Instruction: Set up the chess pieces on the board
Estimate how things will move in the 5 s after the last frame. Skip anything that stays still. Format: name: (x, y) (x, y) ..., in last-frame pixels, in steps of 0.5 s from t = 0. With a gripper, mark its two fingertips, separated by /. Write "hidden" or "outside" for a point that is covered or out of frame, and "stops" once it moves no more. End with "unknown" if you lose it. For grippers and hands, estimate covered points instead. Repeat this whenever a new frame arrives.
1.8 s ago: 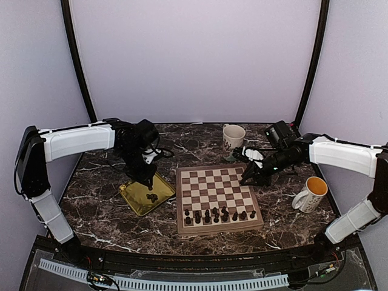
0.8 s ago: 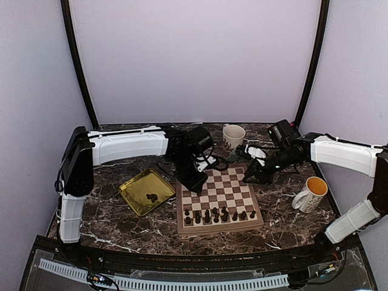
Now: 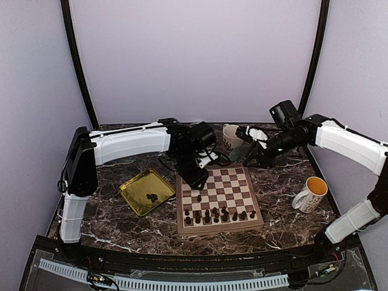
dark chess pawn: (199, 198) (199, 198) (199, 198) (199, 198) (199, 199) (201, 199) (212, 202) (224, 204) (232, 207) stops
robot's left gripper: (194, 182)/(201, 188) (158, 136)/(166, 139) (147, 134)/(155, 136) (146, 131)/(155, 133) (147, 131)/(156, 133) (148, 132)/(156, 133) (149, 133)/(157, 135) (150, 135)/(158, 137) stops
robot's right gripper: (244, 165)/(246, 157) (227, 160)/(228, 152) (204, 192)/(204, 184) (198, 201)/(198, 193) (199, 201)/(199, 197) (202, 199)/(202, 197) (225, 191)/(225, 189) (231, 203)/(231, 201) (232, 208)/(231, 206) stops

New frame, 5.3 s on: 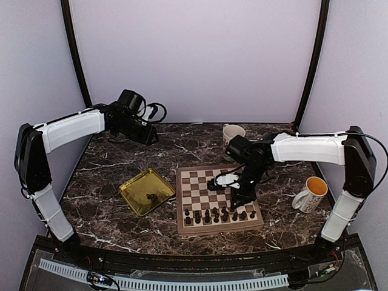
dark chess pawn: (150, 196) (150, 196) (150, 196) (150, 196) hidden hidden (159, 196) (175, 185) (188, 189) (194, 190) (200, 190)
dark chess pawn: (154, 198) (154, 198) (154, 198) (154, 198) (154, 199) (155, 200) (161, 199) (170, 195) stops
robot's left gripper: (150, 139)/(159, 141) (148, 145)/(155, 147) (147, 189)/(154, 191) (148, 194)/(154, 196) (149, 198)/(154, 200) (152, 199)/(156, 201) (154, 193)/(157, 194) (173, 183)/(175, 184) (183, 195)/(185, 195) (186, 198)/(188, 198) (198, 193)/(199, 193)
robot's right gripper: (233, 207)/(232, 202) (242, 190)/(242, 185) (244, 192)/(245, 186) (244, 193)/(245, 188) (244, 192)/(245, 187) (244, 192)/(245, 187) (244, 191)/(244, 185) (236, 169)/(239, 161) (240, 172)/(243, 165) (241, 178)/(241, 169) (215, 186)/(212, 174)

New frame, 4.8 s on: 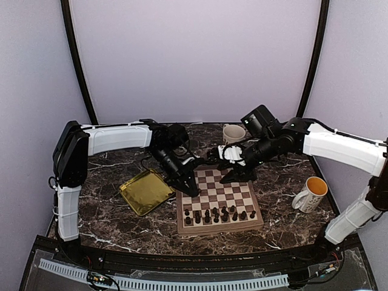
dark chess pawn: (198, 192) (204, 187) (204, 189) (203, 189) (218, 173) (227, 168) (227, 168) (228, 168) (229, 168) hidden hidden
robot's left gripper: (195, 196)/(197, 195) (200, 192)/(201, 191) (199, 192)/(201, 191) (199, 189)/(202, 188) (196, 161)/(201, 162) (222, 155)/(226, 164) (227, 160)/(230, 166) (226, 163)/(229, 169) (229, 165)/(231, 168) (235, 167)/(236, 169) (242, 190)/(243, 193)
robot's right gripper: (221, 182)/(219, 170) (210, 192)/(206, 179) (206, 195)/(203, 185) (205, 191)/(203, 186) (221, 176)/(221, 172) (228, 173)/(227, 171) (228, 173)/(227, 171) (229, 174)/(228, 171) (231, 176)/(230, 171) (264, 164)/(266, 159) (267, 163)/(270, 156)

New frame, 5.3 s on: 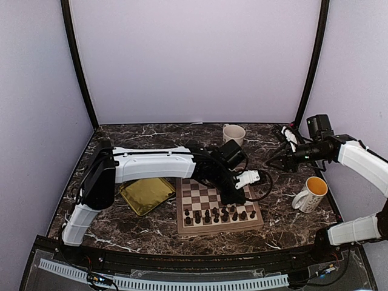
robot's left gripper: (243, 200)/(243, 203) (242, 205)/(242, 208) (243, 207)/(243, 210) (242, 205)/(244, 211) (241, 200)/(243, 207) (202, 174)/(206, 180) (165, 182)/(169, 185) (166, 192)/(170, 195) stops

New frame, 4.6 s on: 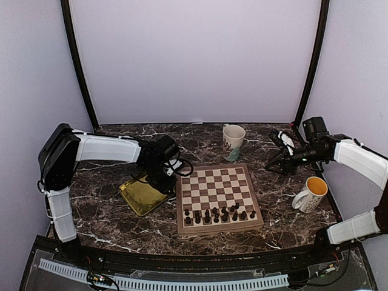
dark chess pawn: (170, 195) (170, 195) (169, 195) (169, 192) (176, 184) (190, 174) (198, 167) (200, 169) (200, 169) (201, 169) (213, 178)
robot's left gripper: (168, 191)/(171, 193) (166, 192)/(171, 195) (166, 194)/(170, 197) (167, 195)/(170, 197) (173, 182)/(175, 184) (187, 173)/(189, 174) (196, 171)/(198, 172) (198, 172)/(200, 173) (198, 172)/(200, 172) (196, 173)/(200, 174) (190, 176)/(199, 180)
robot's right gripper: (266, 168)/(269, 162) (266, 168)/(269, 162) (266, 169)/(269, 163) (266, 170)/(268, 164) (256, 152)/(258, 146) (225, 165)/(226, 162) (204, 166)/(205, 162) (198, 169)/(199, 166) (198, 169)/(199, 167) (199, 169)/(199, 168) (218, 172)/(219, 171)

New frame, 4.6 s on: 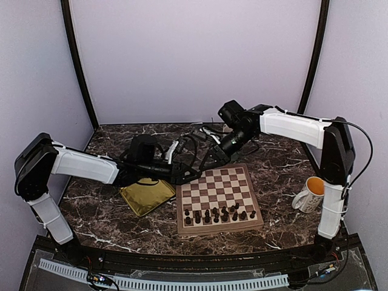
dark chess pawn: (201, 169) (218, 181) (234, 193) (250, 205) (250, 207) stops
robot's left gripper: (195, 174)/(200, 176) (188, 177)/(198, 181) (185, 177)/(197, 182) (185, 175)/(198, 180) (185, 176)/(199, 180) (185, 177)/(199, 181) (185, 177)/(199, 181) (183, 179)/(197, 183) stops
robot's right gripper: (201, 169)/(202, 168) (225, 175)/(225, 173) (247, 197)/(248, 195) (249, 204)/(250, 202) (249, 205)/(249, 203) (249, 208)/(250, 204) (242, 198)/(243, 193) (236, 200)/(237, 196) (235, 203)/(236, 199) (236, 205)/(236, 201) (240, 209)/(240, 206)

